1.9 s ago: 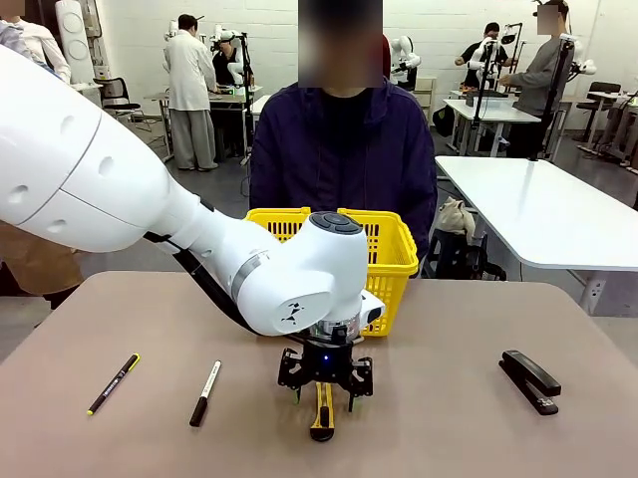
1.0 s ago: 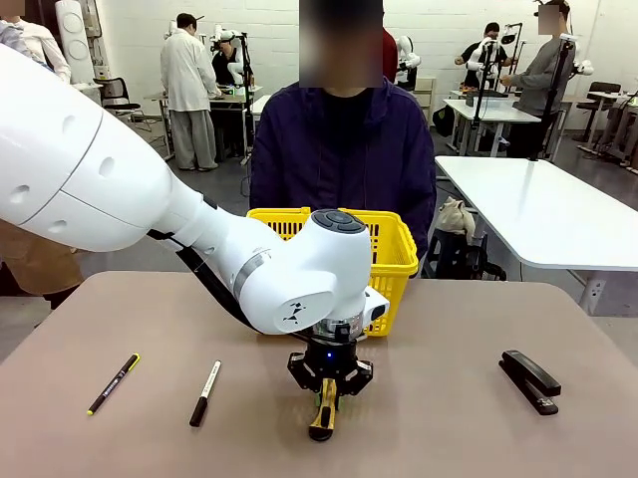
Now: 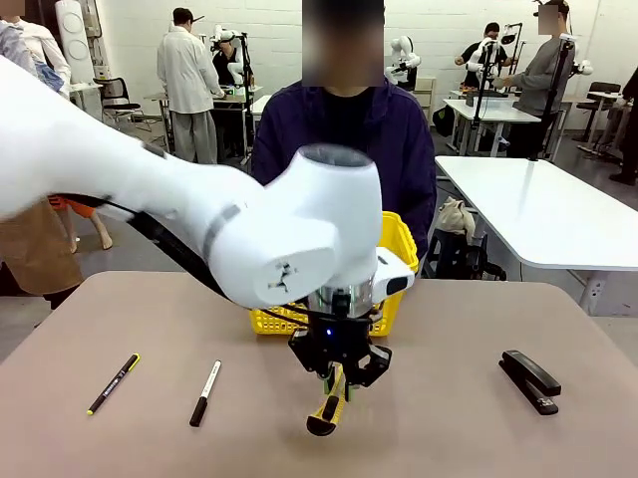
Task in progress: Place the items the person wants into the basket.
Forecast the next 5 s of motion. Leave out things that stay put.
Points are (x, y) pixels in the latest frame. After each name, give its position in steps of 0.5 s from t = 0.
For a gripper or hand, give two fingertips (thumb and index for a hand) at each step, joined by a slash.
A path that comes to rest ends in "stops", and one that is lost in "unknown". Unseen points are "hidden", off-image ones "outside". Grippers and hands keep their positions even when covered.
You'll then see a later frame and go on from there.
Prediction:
yellow utility knife: (332, 398) (314, 337) (319, 244) (324, 242) (316, 235) (293, 220) (294, 231) (302, 252) (307, 273) (307, 311) (307, 319)
robot's left gripper: (350, 394)/(334, 389) (338, 336)/(321, 327) (333, 247)/(319, 242) (338, 245)/(325, 240) (337, 244)/(325, 239) (292, 214)/(284, 211) (304, 235)/(296, 231) (308, 259)/(301, 253) (319, 273)/(299, 256) (318, 270)/(302, 256) (322, 269)/(298, 249)

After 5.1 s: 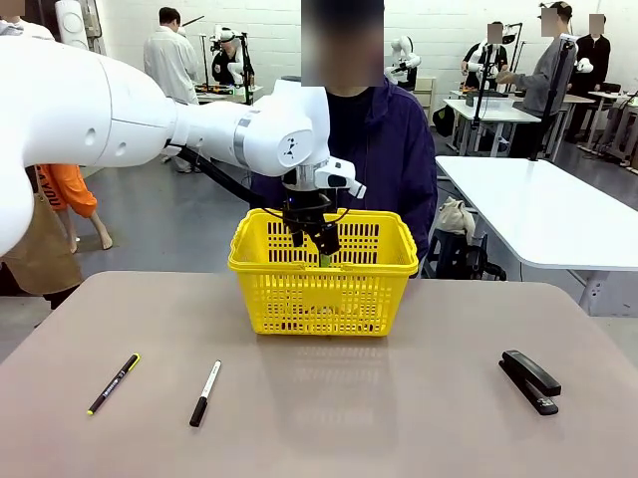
robot's left gripper: (324, 267)/(299, 248) (327, 221)/(298, 203) (282, 230)/(253, 207) (263, 249)/(236, 225) (265, 244)/(238, 220) (265, 243)/(238, 220) (119, 188)/(132, 169) outside/(14, 184) outside outside outside

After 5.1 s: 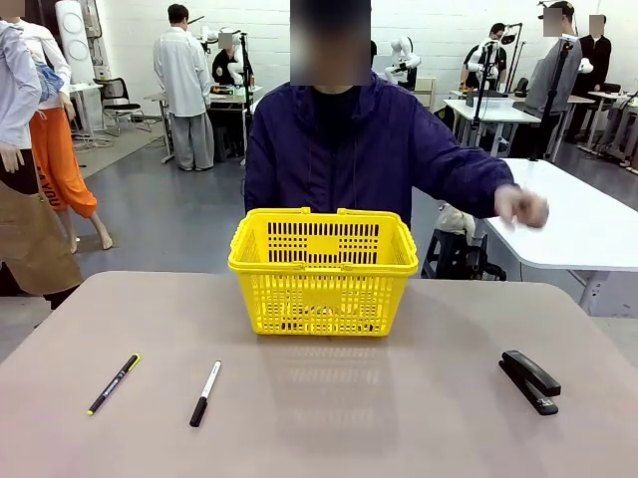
person's hand: (509, 227)/(533, 225) (488, 290)/(516, 318) (485, 284)/(514, 311) (481, 284)/(509, 310) (480, 285)/(507, 312) (482, 286)/(507, 314) (480, 286)/(504, 315) stops
robot's right gripper: outside outside outside (636, 300)/(605, 296) (606, 316)/(564, 308) (583, 354)/(538, 352) (575, 356)/(531, 354) (576, 357)/(532, 355) (560, 369)/(517, 372) (553, 381)/(519, 387) (538, 386)/(529, 387)

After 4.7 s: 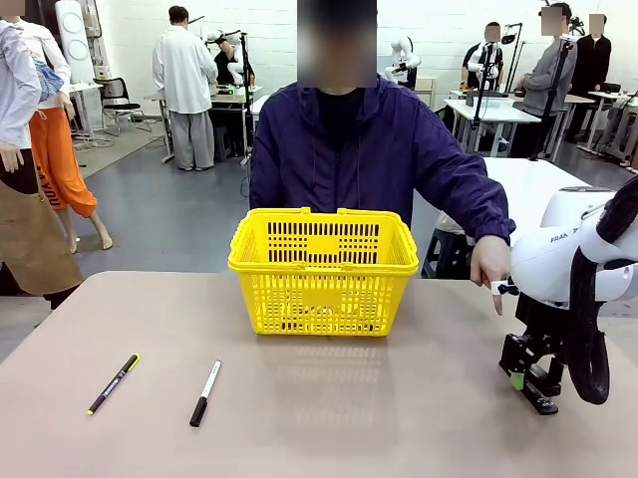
black stapler: (530, 381) (533, 381) (533, 378) (548, 321) (543, 256) (542, 243) (533, 240) (396, 214) (349, 214) (327, 227) (324, 249)
person's hand: (477, 286)/(500, 315) (478, 286)/(501, 315) (429, 253)/(436, 269) outside outside outside outside outside outside outside outside
robot's right gripper: (548, 382)/(523, 387) (542, 385)/(525, 388) (538, 386)/(529, 387) (555, 330)/(537, 332) (553, 252)/(532, 252) (551, 250)/(531, 250) (538, 245)/(518, 246) (404, 217)/(394, 221) (350, 214)/(343, 219) (331, 229)/(326, 235) (332, 252)/(327, 258)

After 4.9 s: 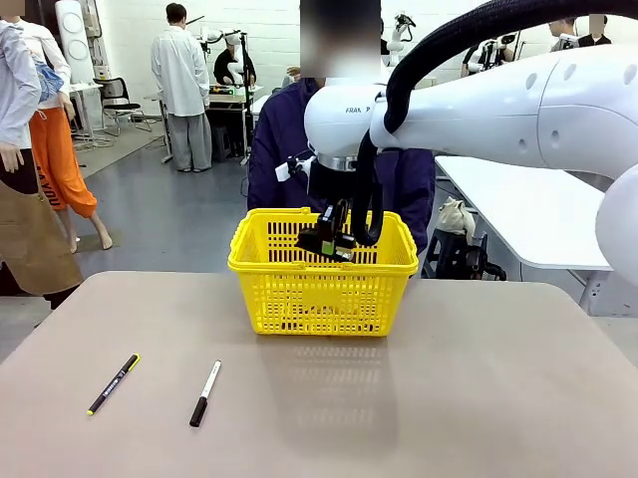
black stapler: (326, 245) (319, 267) (311, 288) (304, 310) stops
robot's right gripper: (332, 247)/(327, 253) (333, 258)/(327, 267) (337, 249)/(323, 267) (340, 236)/(326, 255) (440, 171)/(413, 197) outside/(588, 276) outside/(598, 268) outside/(599, 269) outside/(617, 264) outside outside

